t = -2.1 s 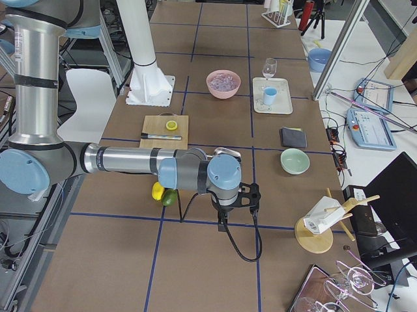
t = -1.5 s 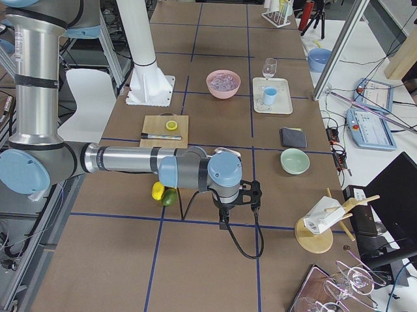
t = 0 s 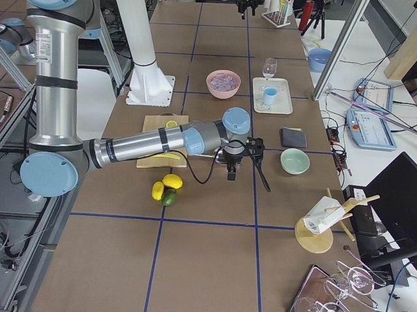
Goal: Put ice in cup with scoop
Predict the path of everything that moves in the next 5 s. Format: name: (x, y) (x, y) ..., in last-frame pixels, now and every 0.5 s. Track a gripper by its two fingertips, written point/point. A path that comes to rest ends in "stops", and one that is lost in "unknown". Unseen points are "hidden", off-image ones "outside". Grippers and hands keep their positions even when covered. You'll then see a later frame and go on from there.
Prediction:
metal scoop: (223, 156) (223, 156) (223, 156) (223, 156) (223, 156) (223, 156) (223, 156) (225, 152) (226, 147) (233, 131) (239, 116)
robot's left gripper: (253, 17)/(244, 21) (250, 29)/(239, 31) (249, 32)/(238, 34) (248, 37)/(237, 38) (249, 37)/(237, 38) (248, 37)/(237, 38) (249, 37)/(237, 38) (249, 37)/(237, 38) (249, 37)/(237, 38) (250, 36)/(238, 37) (247, 40)/(235, 40)
robot's right gripper: (232, 158)/(231, 177) (223, 147)/(221, 165) (208, 142)/(208, 158) (205, 143)/(205, 157) (205, 147)/(205, 162) (202, 151)/(202, 160) (202, 152)/(202, 159) (202, 154)/(202, 158) (208, 142)/(208, 145) (219, 123)/(219, 127) (223, 117)/(224, 120)

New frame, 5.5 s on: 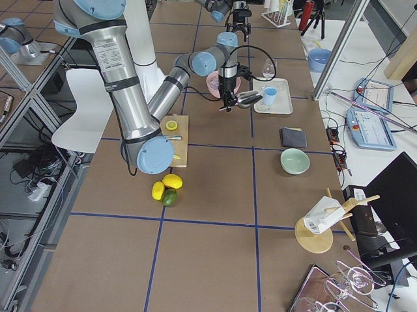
metal scoop: (246, 101) (240, 96) (235, 91) (228, 89) (224, 85) (224, 81) (223, 79) (222, 82) (221, 83) stops
robot's left gripper: (244, 44)/(231, 44) (236, 52)/(223, 51) (232, 61)/(218, 60) (229, 70)/(216, 70) (229, 74)/(215, 74) stops
robot's right gripper: (227, 107)/(229, 109) (226, 105)/(229, 106) (224, 101)/(228, 102) (215, 100)/(219, 101) (215, 92)/(219, 93) (217, 84)/(221, 84) (218, 81)/(222, 81) (218, 83)/(222, 83) (216, 85)/(219, 86) (216, 87)/(220, 87) (218, 90)/(221, 90)

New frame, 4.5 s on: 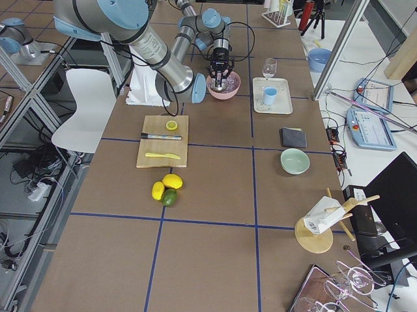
metal scoop: (219, 84) (220, 86) (222, 87) (223, 88) (225, 89) (227, 89) (231, 88) (236, 85) (244, 85) (253, 87) (262, 88)
robot's left gripper: (229, 75)/(215, 75) (229, 75)/(215, 75) (229, 75)/(216, 75) (229, 75)/(216, 74) (230, 75)/(216, 74) (230, 74)/(217, 74) (231, 74)/(218, 73) (233, 72)/(220, 72) (240, 65)/(226, 66) (251, 48)/(239, 51) (262, 22)/(251, 28)
robot's right gripper: (216, 87)/(220, 87) (218, 90)/(222, 90) (219, 95)/(223, 95) (219, 101)/(223, 101) (221, 103)/(225, 103) (223, 102)/(226, 102) (225, 100)/(228, 101) (229, 94)/(233, 95) (239, 90)/(243, 91) (248, 94)/(252, 95) (252, 99)/(255, 101)

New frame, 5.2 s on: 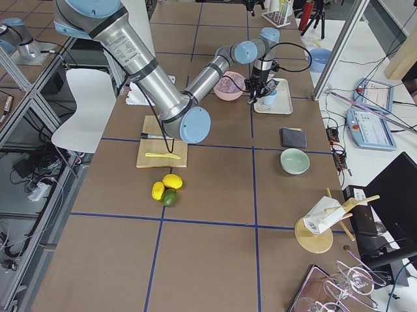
metal scoop: (266, 89) (263, 89) (260, 90) (257, 90) (258, 92) (259, 93) (259, 91) (260, 89) (260, 89) (259, 90) (257, 94)
robot's left gripper: (263, 11)/(254, 18) (261, 1)/(254, 8) (258, 2)/(251, 8) stops
robot's right gripper: (251, 100)/(254, 102) (248, 97)/(251, 99) (246, 98)/(249, 100) (244, 96)/(247, 98) (247, 96)/(250, 98) (248, 95)/(251, 96) stops

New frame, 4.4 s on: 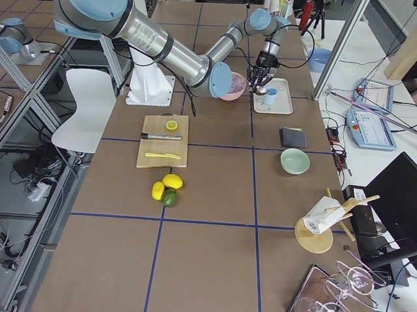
metal scoop: (259, 90) (258, 93) (256, 96) (256, 107) (252, 123) (245, 139) (239, 155) (233, 160) (228, 160) (223, 161) (223, 161)
robot's right gripper: (249, 92)/(253, 93) (249, 92)/(253, 93) (243, 100)/(247, 101) (239, 113)/(242, 115) (230, 130)/(233, 133) (214, 151)/(216, 154) (214, 159)/(214, 162) (206, 159)/(205, 162) (203, 159)/(202, 163) (199, 158)/(199, 161) (199, 153)/(198, 162)

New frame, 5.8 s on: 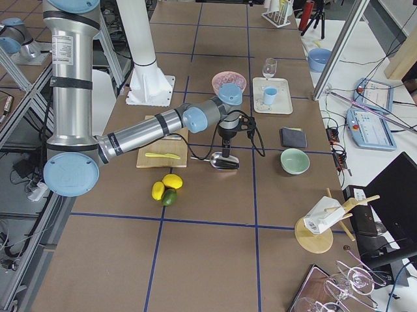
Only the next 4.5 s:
robot's left gripper: (258, 2)/(252, 7) outside/(246, 0) outside outside outside stops
robot's right gripper: (226, 140)/(225, 156) (235, 165)/(238, 184) (231, 187)/(235, 209) (230, 195)/(233, 217) (229, 196)/(232, 219) (229, 197)/(232, 220) (229, 197)/(231, 220) (228, 198)/(230, 221) (226, 204)/(227, 228) (226, 204)/(226, 229)

